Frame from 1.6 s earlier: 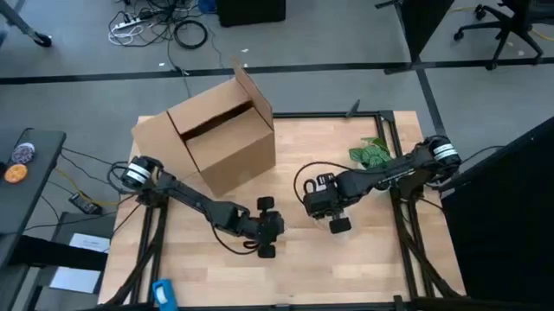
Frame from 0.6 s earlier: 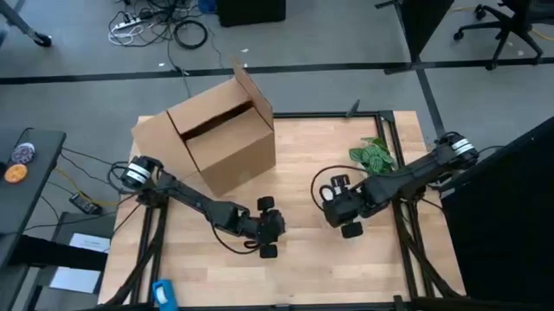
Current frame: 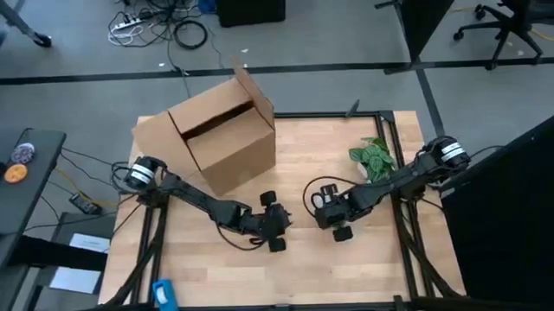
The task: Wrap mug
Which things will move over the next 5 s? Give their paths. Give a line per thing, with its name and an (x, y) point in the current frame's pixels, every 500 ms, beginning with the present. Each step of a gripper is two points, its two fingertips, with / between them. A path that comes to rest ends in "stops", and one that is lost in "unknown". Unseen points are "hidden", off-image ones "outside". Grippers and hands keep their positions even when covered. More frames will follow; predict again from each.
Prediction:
bubble-wrapped yellow mug: (331, 211) (325, 210) (317, 210) (316, 211) (316, 212) (315, 212) (314, 210) stops
left gripper: (292, 224)/(291, 214) (295, 210)/(292, 202) (300, 206)/(298, 198) (299, 208)/(298, 202) (297, 206)/(296, 202) (297, 206)/(296, 202) (298, 207)/(297, 202) (299, 209)/(298, 202) stops
right gripper: (322, 213)/(325, 220) (318, 212)/(321, 220) (309, 212)/(312, 219) (316, 209)/(320, 218) (318, 213)/(321, 221) (311, 212)/(315, 220) (306, 211)/(310, 220) (309, 207)/(313, 217) (309, 205)/(314, 217) (312, 201)/(317, 214) (307, 206)/(312, 219)

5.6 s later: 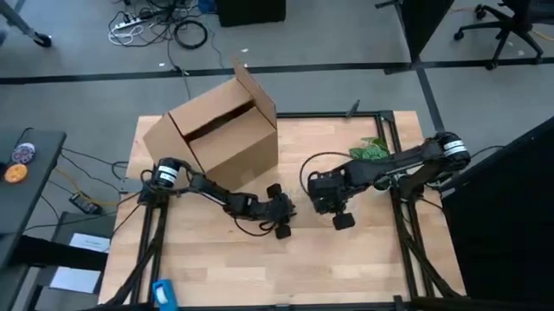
bubble-wrapped yellow mug: (318, 206) (321, 203) (325, 201) (328, 201) (333, 201) (339, 202) (335, 202) (324, 199) (313, 196) (287, 166) (286, 162)
left gripper: (297, 213)/(295, 206) (296, 213)/(295, 206) (295, 213)/(294, 206) (293, 213)/(292, 206) (293, 215)/(291, 208) (293, 222)/(292, 214) (285, 218)/(283, 210) (264, 197)/(258, 188) (243, 175)/(234, 167) (217, 114)/(208, 110) (227, 124)/(220, 115)
right gripper: (315, 201)/(320, 213) (311, 203)/(317, 216) (316, 197)/(321, 210) (322, 191)/(326, 203) (320, 193)/(324, 206) (327, 193)/(330, 205) (325, 197)/(327, 212) (319, 196)/(320, 213) (313, 195)/(314, 213) (290, 157)/(293, 189) (289, 155)/(293, 185)

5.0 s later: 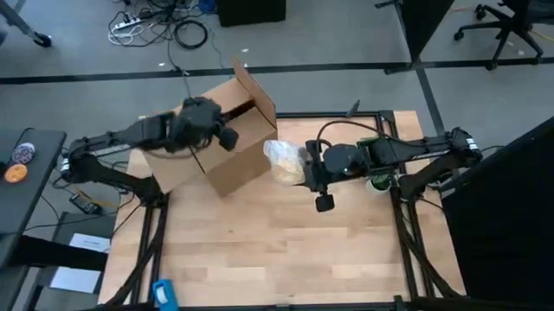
cardboard box: (216, 138) (231, 156) (246, 170) (251, 169) (260, 172) (270, 179) (272, 187) (272, 188) (275, 201) (278, 204) (282, 206)
bubble-wrapped yellow mug: (286, 162) (284, 168) (266, 170) (249, 153) (257, 149) (274, 162) (283, 174) (292, 186) (292, 204) (294, 203) (298, 201)
left gripper: (227, 124)/(220, 115) (243, 146)/(238, 139) (248, 144)/(246, 139) (221, 123)/(219, 117) (213, 124)/(211, 118) (225, 140)/(222, 135) (225, 140)/(222, 135) (225, 142)/(223, 137) (226, 144)/(223, 139) (232, 150)/(229, 145) (240, 159)/(238, 154)
right gripper: (289, 155)/(293, 185) (285, 162)/(291, 192) (268, 168)/(275, 195) (248, 156)/(252, 180) (252, 153)/(254, 174) (269, 159)/(272, 181) (282, 162)/(287, 190) (290, 167)/(296, 194) (284, 191)/(291, 212) (289, 186)/(295, 206) (295, 179)/(300, 200)

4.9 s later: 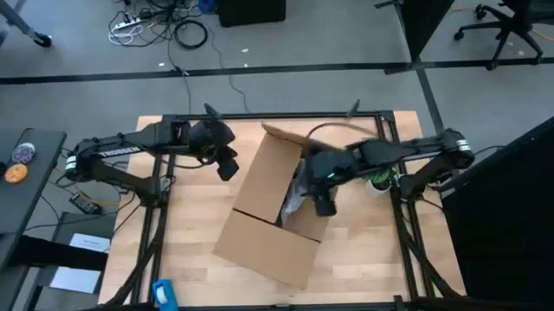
cardboard box: (280, 206) (288, 207) (293, 209) (293, 210) (297, 195) (313, 170) (316, 168) (318, 167) (306, 156) (295, 149) (295, 149)
bubble-wrapped yellow mug: (297, 198) (300, 214) hidden hidden hidden hidden hidden hidden hidden hidden hidden
left gripper: (238, 155)/(235, 151) (250, 171)/(248, 167) (244, 194)/(243, 191) (232, 252)/(231, 249) (258, 232)/(257, 228) (267, 183)/(267, 181) (247, 206)/(247, 204) (235, 234)/(235, 232) (232, 224)/(232, 221) (230, 217)/(230, 215) (233, 209)/(233, 207)
right gripper: (295, 176)/(300, 196) (293, 191)/(297, 214) (329, 171)/(331, 183) (352, 126)/(353, 130) (320, 196)/(322, 200) (343, 165)/(344, 168) (351, 198)/(352, 201) (345, 231)/(346, 234) (327, 218)/(328, 221) (326, 212)/(327, 215) (333, 200)/(334, 203)

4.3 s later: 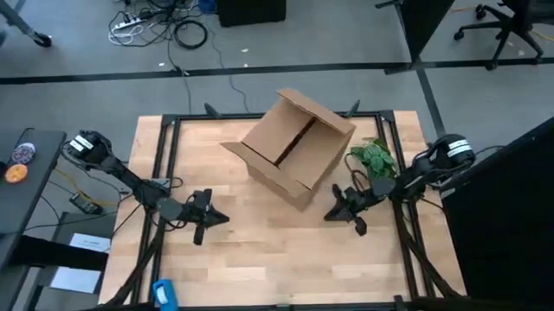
left gripper: (229, 220)/(229, 218) (232, 213)/(232, 210) (234, 205)/(234, 202) (234, 195)/(234, 193) (223, 179)/(223, 176) (220, 174)/(220, 172) stops
right gripper: (324, 217)/(325, 219) (330, 205)/(331, 207) (337, 193)/(338, 195) (342, 183)/(343, 186) stops

